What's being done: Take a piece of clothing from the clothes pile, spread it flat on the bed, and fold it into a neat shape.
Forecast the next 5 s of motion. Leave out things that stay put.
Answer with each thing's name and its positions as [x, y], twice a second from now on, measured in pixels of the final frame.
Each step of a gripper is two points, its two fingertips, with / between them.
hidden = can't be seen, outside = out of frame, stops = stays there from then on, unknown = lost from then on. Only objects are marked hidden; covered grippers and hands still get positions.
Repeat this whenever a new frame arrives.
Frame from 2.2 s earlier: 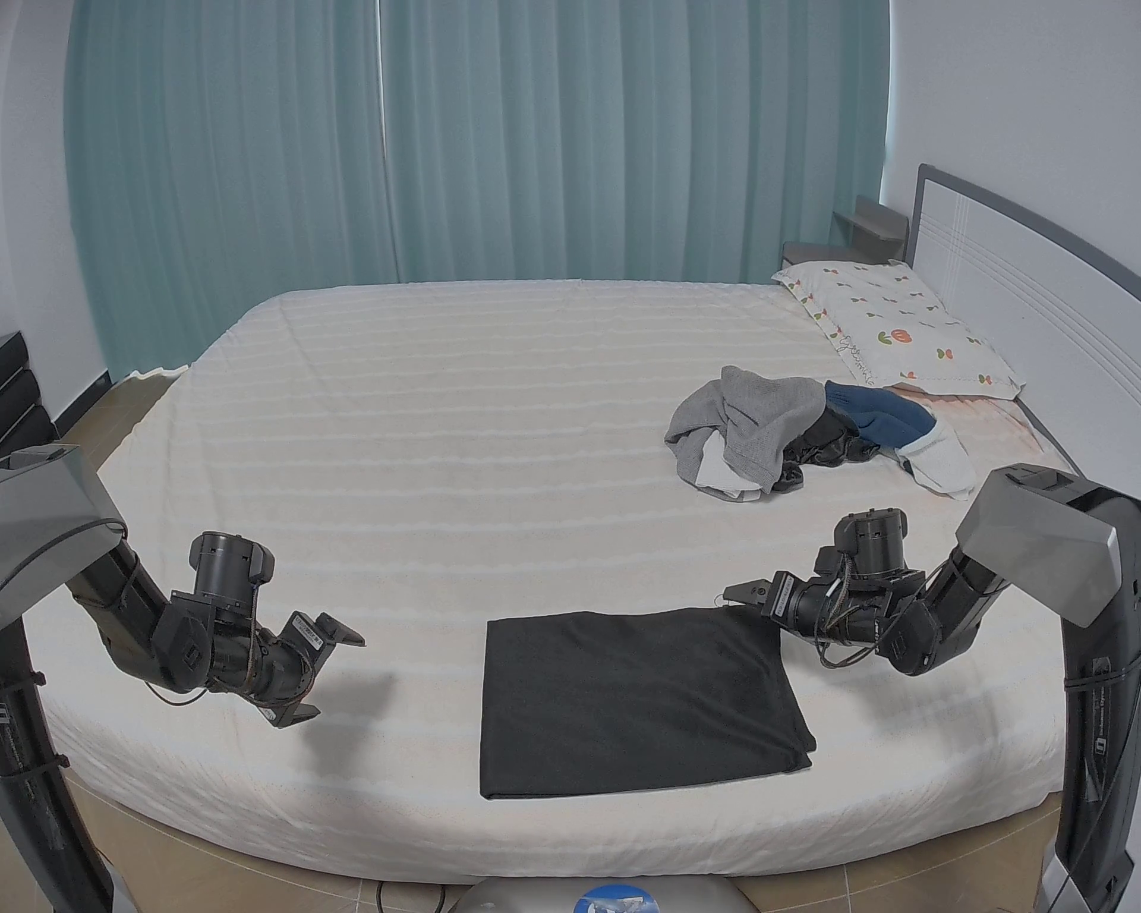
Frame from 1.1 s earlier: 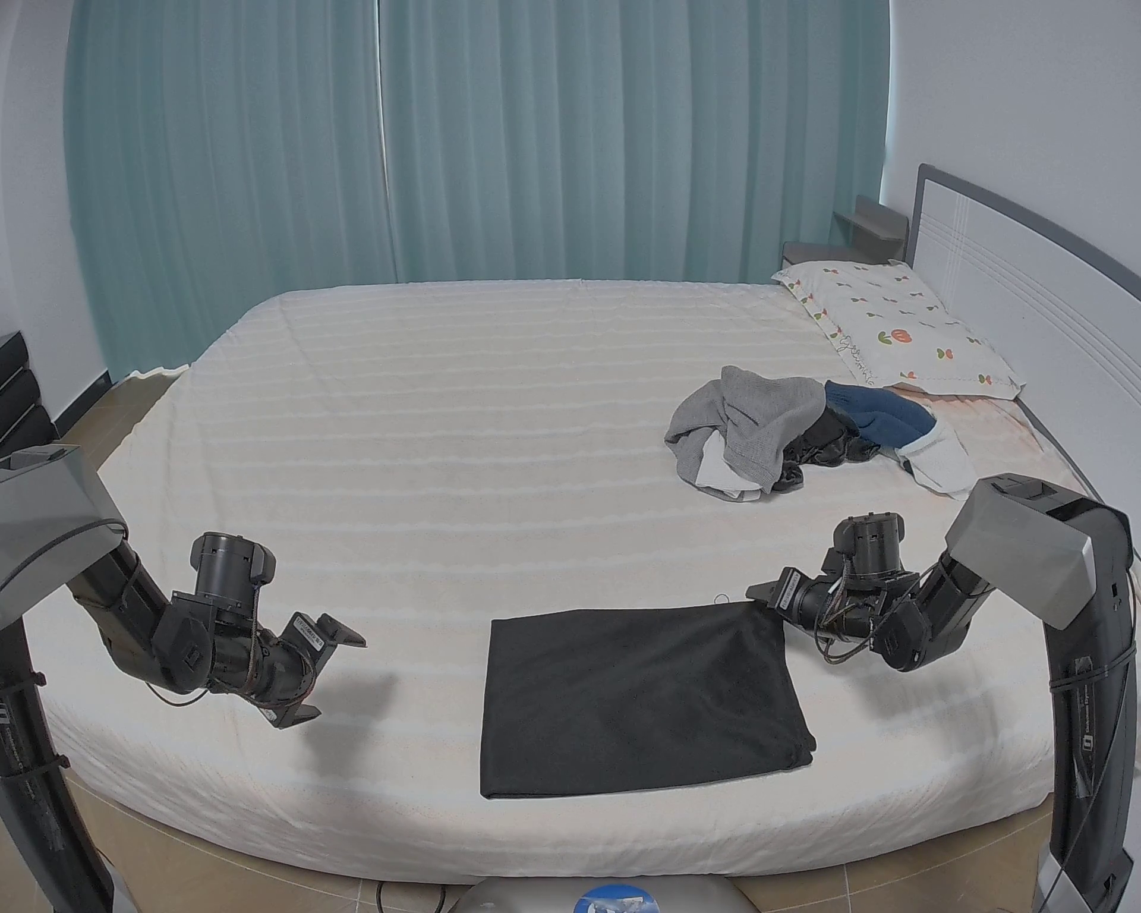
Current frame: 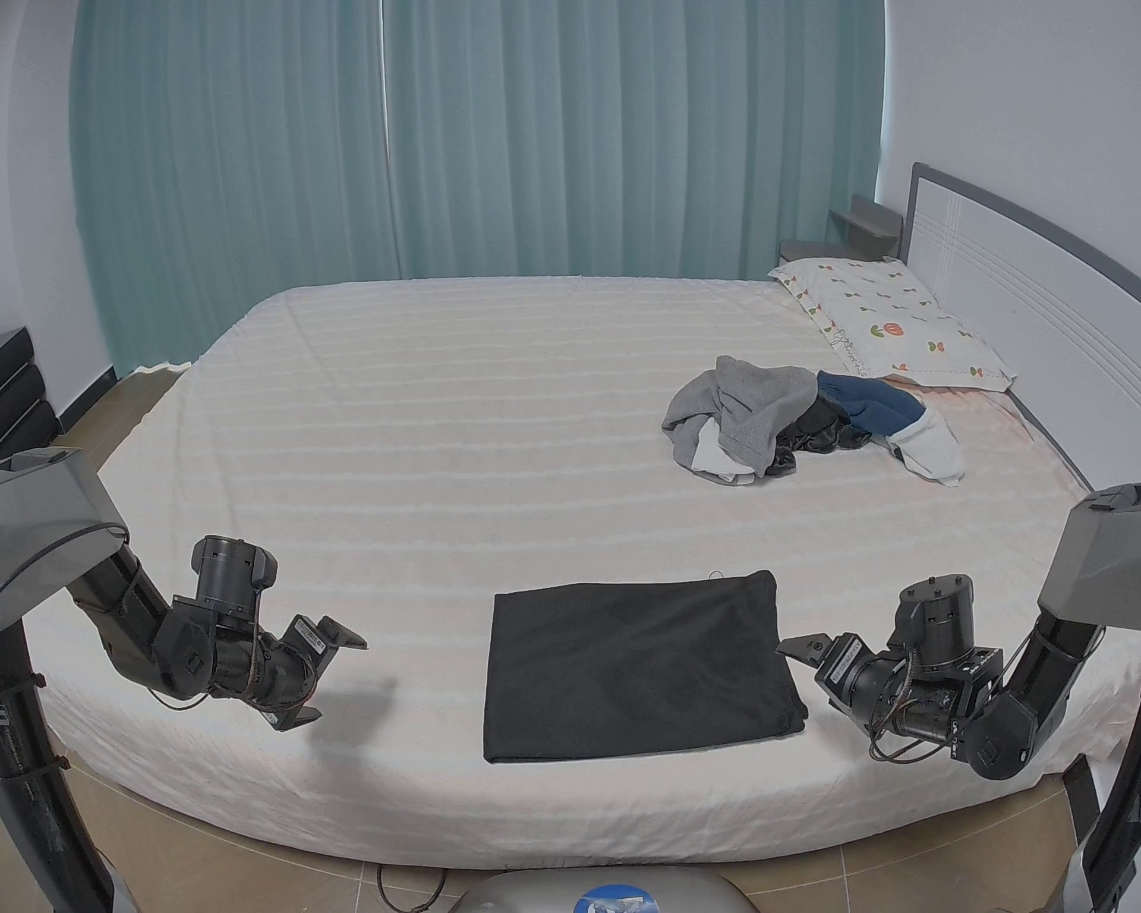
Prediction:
black folded garment: [638, 669] [638, 656] [574, 656] [550, 663] stops
robot's left gripper: [320, 712]/[363, 647] [342, 708]/[389, 643] [360, 638]/[406, 572] [383, 605]/[437, 556] [407, 600]/[434, 576] [408, 592]/[412, 589] [398, 603]/[424, 581] [388, 630]/[440, 586] [394, 656]/[453, 628] [424, 643]/[434, 638] [420, 644]/[425, 641]
robot's right gripper: [785, 638]/[833, 691] [785, 636]/[833, 688] [788, 647]/[837, 699] [783, 650]/[829, 699] [782, 666]/[830, 713] stops

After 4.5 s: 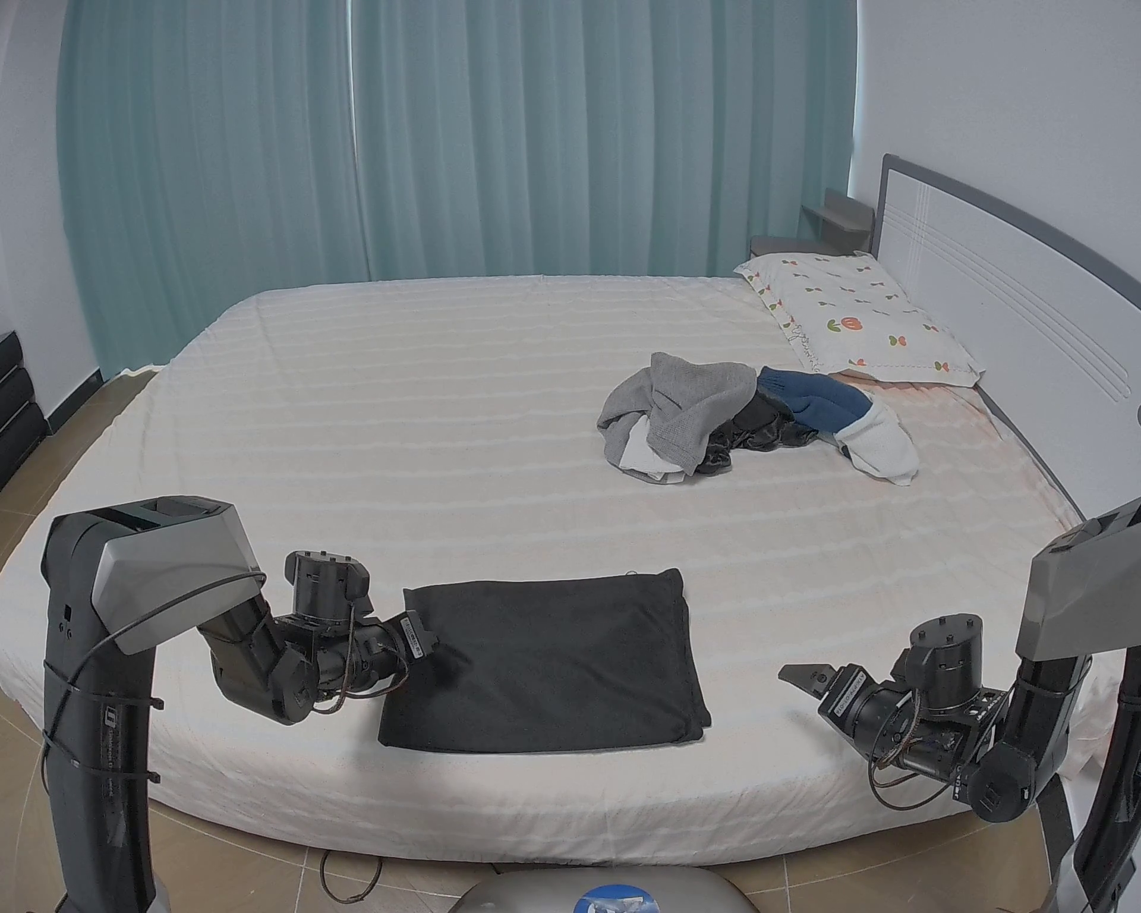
black folded garment: [546, 665] [543, 665] [543, 664] [546, 668] [549, 676] [549, 681] [553, 687] stops
robot's left gripper: [424, 643]/[434, 638] [420, 644]/[425, 641] [416, 646]/[422, 643] [411, 646]/[416, 644] [412, 652]/[417, 649] [411, 656]/[416, 653] [414, 660]/[419, 657] [424, 676]/[438, 671] [401, 674]/[466, 644] [425, 634]/[457, 614] [418, 624]/[421, 621]

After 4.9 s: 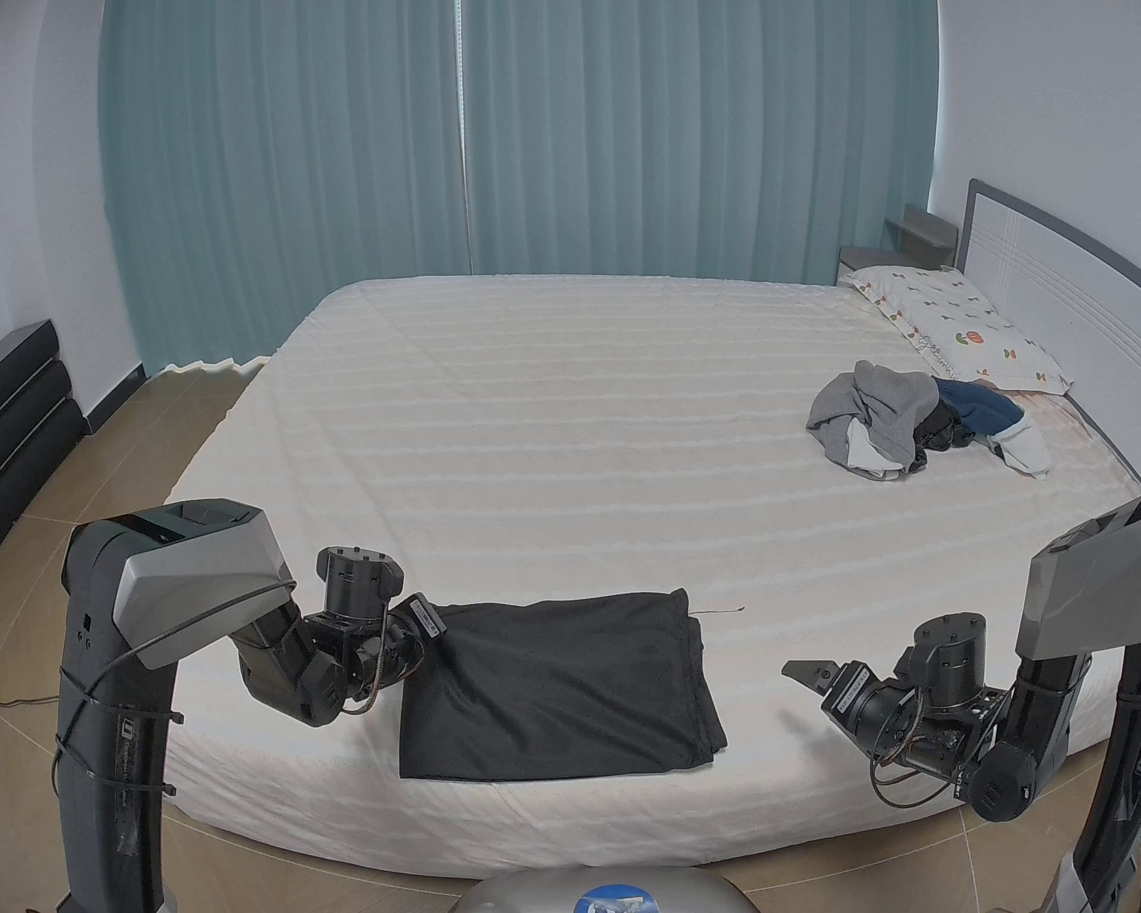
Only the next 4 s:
robot's left gripper: [419, 623]/[422, 621] [402, 633]/[431, 613] [348, 576]/[399, 523] [258, 529]/[324, 478] [112, 528]/[185, 490] outside/[30, 610] outside [15, 734]/[89, 766] [59, 761]/[141, 810]
robot's right gripper: [790, 659]/[835, 708] [791, 658]/[836, 707] [827, 608]/[869, 659] [926, 570]/[977, 600] [1021, 667]/[1074, 657] [1080, 742]/[1135, 717] [1116, 744]/outside [1071, 769]/[1134, 723] [1071, 768]/[1133, 726]

